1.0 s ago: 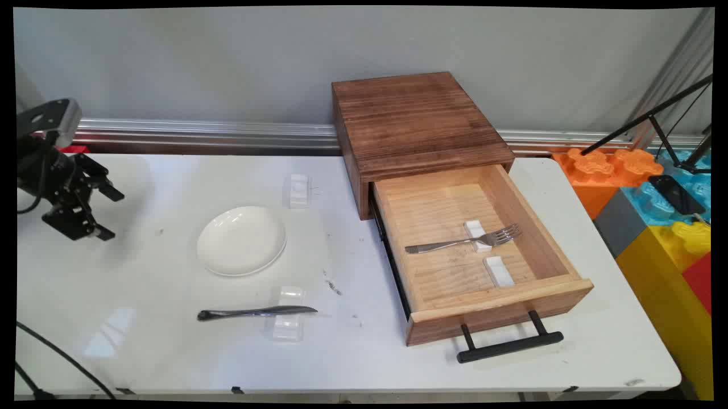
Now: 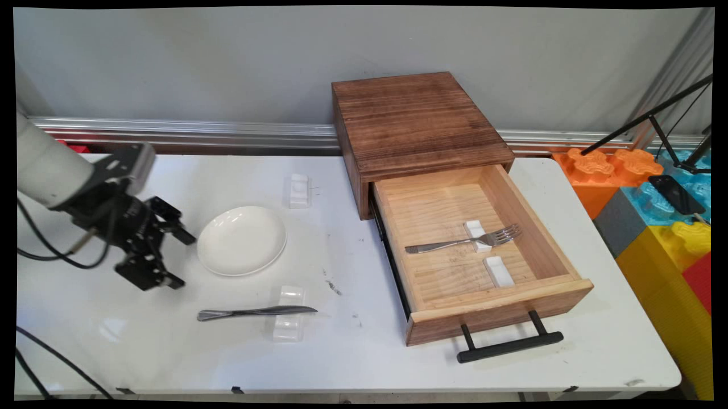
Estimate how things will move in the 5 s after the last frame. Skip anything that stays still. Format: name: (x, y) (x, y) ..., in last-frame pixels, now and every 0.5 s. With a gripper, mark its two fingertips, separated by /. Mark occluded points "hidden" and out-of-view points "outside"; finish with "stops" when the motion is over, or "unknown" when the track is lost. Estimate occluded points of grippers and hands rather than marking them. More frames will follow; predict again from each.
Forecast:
silver table knife: (257, 312) (257, 312) (257, 312) (257, 312) (257, 312) (257, 311) (256, 308) (250, 294) (245, 270) (273, 241) (328, 217)
black robot gripper: (193, 241)/(182, 285) (215, 255)/(205, 300) (237, 269)/(227, 315) (256, 281)/(247, 328) (262, 284)/(254, 329) (264, 302)/(260, 318) (263, 304)/(260, 314) (256, 292)/(253, 301) (251, 268)/(249, 278) (280, 239)/(278, 249) (333, 216)/(333, 226)

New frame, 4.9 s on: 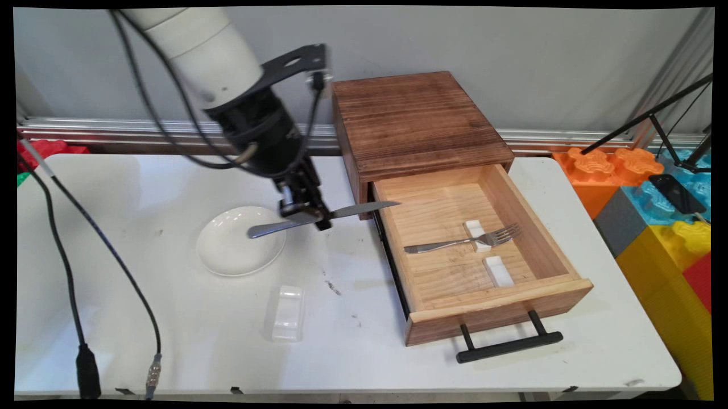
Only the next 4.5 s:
silver table knife: (322, 217) (369, 218) (416, 219) (461, 221) (478, 236) (485, 250) (483, 261) (481, 269) (479, 272) (471, 275)
black robot gripper: (326, 216)/(326, 226) (372, 217)/(373, 227) (418, 218)/(419, 228) (462, 220)/(464, 229) (479, 234)/(481, 243) (487, 247)/(489, 256) (486, 259)/(488, 268) (486, 267)/(489, 277) (484, 268)/(489, 281) (479, 262)/(489, 290)

